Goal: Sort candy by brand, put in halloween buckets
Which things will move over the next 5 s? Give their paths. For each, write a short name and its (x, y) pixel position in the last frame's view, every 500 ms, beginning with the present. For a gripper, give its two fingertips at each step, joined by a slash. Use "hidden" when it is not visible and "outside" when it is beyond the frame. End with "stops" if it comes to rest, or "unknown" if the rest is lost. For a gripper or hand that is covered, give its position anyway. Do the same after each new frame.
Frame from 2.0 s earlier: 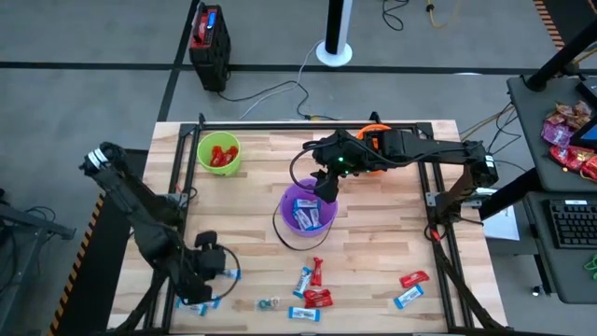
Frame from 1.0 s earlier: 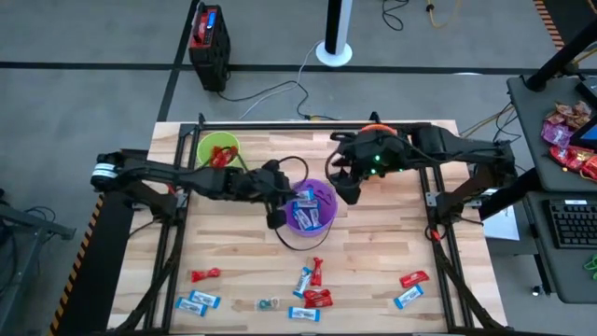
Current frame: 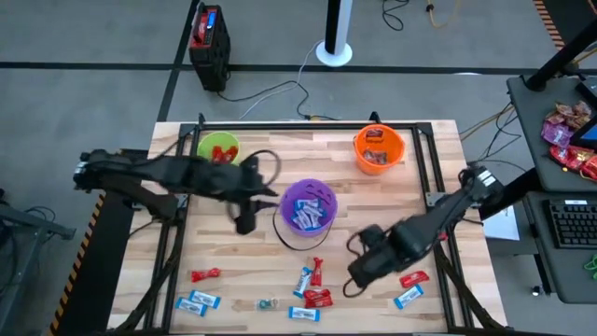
red candy bar: (414, 278) (414, 278) (414, 279) (416, 283) (413, 282) (405, 277) (399, 274) (399, 274) hidden (325, 215) (300, 217)
robot's left gripper: (278, 197)/(278, 205) (257, 196)/(256, 205) (266, 199)/(265, 207) (275, 194)/(275, 203) (275, 187)/(276, 195) (276, 184)/(276, 192) (276, 184)/(276, 192) (276, 185)/(276, 191) (270, 185)/(270, 192) (258, 199)/(257, 205) (281, 214)/(278, 219)
robot's right gripper: (374, 271)/(385, 265) (401, 278)/(411, 272) (401, 287)/(412, 280) (404, 287)/(412, 282) (402, 277)/(402, 277) (374, 249)/(375, 249) (392, 272)/(392, 263) (395, 284)/(395, 271) (394, 274)/(394, 272) (335, 233)/(335, 231) (299, 218)/(298, 217)

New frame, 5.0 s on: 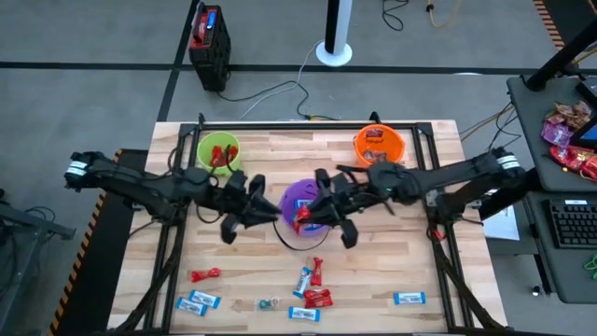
red candy bar: (300, 217) (282, 217) (281, 210) (247, 167) (226, 153) stops
robot's left gripper: (281, 214)/(278, 219) (287, 217)/(281, 228) (283, 216)/(283, 218) (268, 185)/(268, 186) (209, 157)/(210, 157) (210, 147)/(216, 151) (231, 150)/(237, 155) (243, 185)/(244, 193) (243, 190)/(244, 199) (244, 191)/(245, 200) (249, 193)/(250, 201)
robot's right gripper: (299, 218)/(298, 217) (281, 218)/(280, 216) (279, 207)/(276, 200) (295, 186)/(295, 174) (298, 184)/(300, 171) (311, 192)/(314, 179) (330, 231)/(338, 223) (338, 276)/(350, 271) (404, 309)/(403, 292) (411, 304)/(411, 289) (409, 298)/(409, 294)

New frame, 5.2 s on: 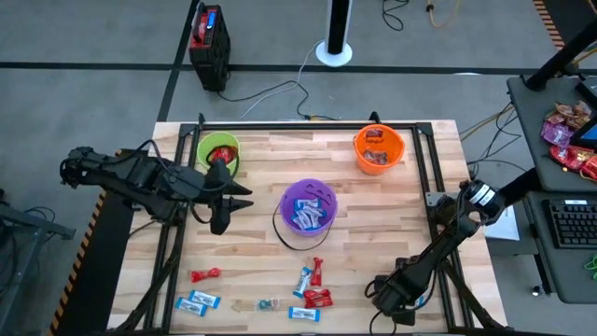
blue and white candy bar: (410, 301) (344, 257) (314, 196) (313, 210) (304, 213) (304, 213) (304, 213) (304, 213) (304, 213) hidden (304, 213)
teal candy in clear wrapper: (267, 303) (267, 303) (267, 303) (267, 303) (267, 303) (267, 303) (270, 279) (274, 245) (277, 216) (280, 215) (282, 211)
robot's left gripper: (252, 194)/(253, 203) (246, 222)/(244, 231) (243, 259)/(241, 267) (257, 288)/(257, 299) (264, 295)/(264, 309) (263, 294)/(264, 303) (262, 295)/(262, 295) (264, 256)/(264, 256) (280, 212)/(280, 212) (282, 213)/(282, 213) (276, 211)/(278, 216)
robot's right gripper: (405, 298)/(405, 298) (341, 260)/(342, 259) (309, 195)/(311, 192) (318, 193)/(321, 184) (319, 198)/(322, 187) (319, 199)/(322, 187) (319, 199)/(322, 187) (314, 216)/(318, 209) (284, 215)/(289, 210) (285, 209)/(286, 207) (287, 204)/(287, 204)

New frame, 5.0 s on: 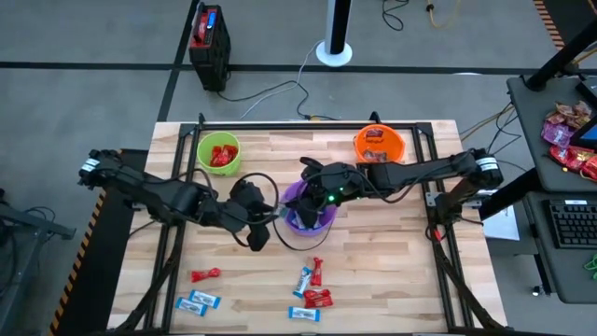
teal candy in clear wrapper: (282, 211) hidden hidden (378, 157) hidden hidden hidden hidden hidden hidden (381, 157)
red candy bar: (205, 274) (205, 274) (205, 274) (205, 274) (205, 274) (205, 274) hidden (235, 231) (224, 144) (214, 154) (217, 151)
robot's left gripper: (275, 211)/(278, 216) (255, 221)/(258, 229) (221, 243)/(224, 252) (210, 253)/(210, 266) (209, 262)/(210, 274) (210, 270)/(210, 282) (212, 272)/(212, 275) (239, 233)/(239, 235) (215, 139)/(217, 141) (214, 141)/(216, 142) (214, 142)/(221, 145)
robot's right gripper: (287, 203)/(287, 203) (378, 139)/(378, 139) (383, 138)/(387, 136) (361, 152)/(371, 147) (354, 162)/(365, 156) (354, 163)/(365, 157) (354, 165)/(364, 158) (352, 167)/(363, 161) (348, 170)/(359, 163) (347, 173)/(358, 166) (345, 206)/(355, 199)

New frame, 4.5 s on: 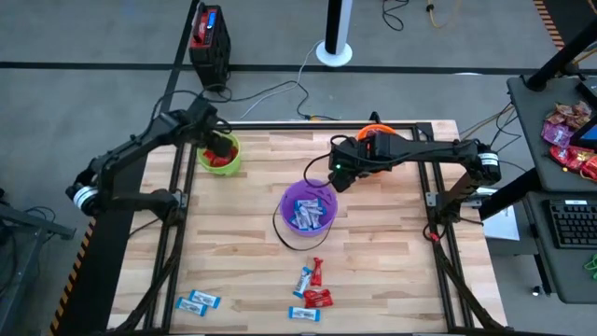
red candy bar: (317, 272) (317, 272) (317, 272) hidden hidden (314, 255) (288, 186) (287, 189) (283, 191) (281, 186) hidden
robot's left gripper: (214, 141)/(216, 142) (214, 142)/(221, 145) (233, 166)/(239, 172) (236, 188)/(241, 196) (243, 192)/(248, 201) (250, 211)/(248, 222) (278, 208)/(278, 219) (285, 197)/(288, 212) (294, 198)/(295, 203) (280, 190)/(280, 190) (223, 157)/(224, 158)
robot's right gripper: (347, 173)/(358, 166) (345, 206)/(355, 199) (321, 263)/(332, 259) (314, 274)/(325, 270) (318, 269)/(321, 268) (311, 253)/(312, 252) (286, 186)/(287, 184) (285, 187)/(286, 186) (281, 193)/(283, 191) (291, 184)/(297, 175) (301, 190)/(309, 181)

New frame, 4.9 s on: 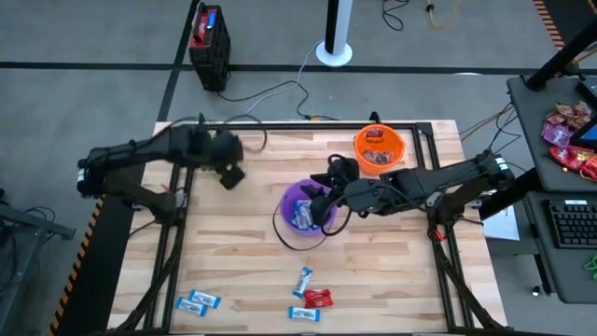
robot's left gripper: (227, 158)/(227, 159) (207, 159)/(209, 160) (209, 156)/(213, 158) (239, 190)/(241, 194) (199, 276)/(198, 282) (206, 295)/(204, 302) (210, 292)/(207, 303) (215, 286)/(213, 294) (215, 287)/(213, 295) (215, 292)/(215, 294) (250, 226)/(251, 227)
robot's right gripper: (302, 187)/(310, 178) (303, 202)/(310, 192) (314, 229)/(320, 219) (327, 280)/(336, 273) (327, 271)/(336, 263) (323, 265)/(332, 258) (323, 265)/(332, 257) (323, 264)/(331, 256) (323, 265)/(331, 256) (323, 265)/(331, 256) (322, 238)/(328, 229)

